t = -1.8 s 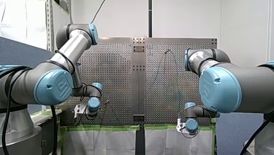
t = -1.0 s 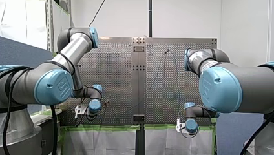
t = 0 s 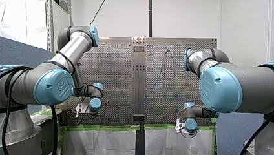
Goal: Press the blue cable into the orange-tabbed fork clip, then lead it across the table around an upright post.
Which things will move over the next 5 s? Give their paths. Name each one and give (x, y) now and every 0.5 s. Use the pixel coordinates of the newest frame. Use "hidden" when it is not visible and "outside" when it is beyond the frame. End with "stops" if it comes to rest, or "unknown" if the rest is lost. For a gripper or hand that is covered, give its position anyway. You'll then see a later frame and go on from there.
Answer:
blue cable: (154, 85) (154, 86) (155, 87) (147, 82) (143, 78) stops
robot's left gripper: (94, 112) (94, 115) (95, 113) (96, 116) (97, 116) (97, 116) (96, 115) (96, 112) (96, 111) (95, 109) (94, 114)

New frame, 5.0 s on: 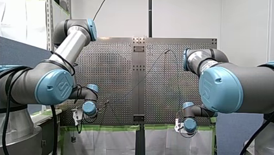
robot's left gripper: (94, 114) (97, 110) (96, 109) (95, 107) (93, 113) (94, 112) (96, 109) (96, 111) (98, 110) stops

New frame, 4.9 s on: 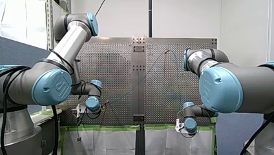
robot's left gripper: (98, 110) (98, 108) (99, 105) (98, 104) (97, 104) (95, 113) (98, 107) (101, 106) (103, 106) stops

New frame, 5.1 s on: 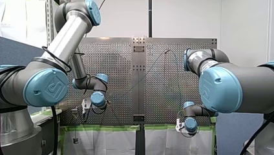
robot's left gripper: (104, 105) (104, 102) (107, 96) (106, 92) (108, 93) (115, 91) (122, 85) (124, 86) (113, 90) stops

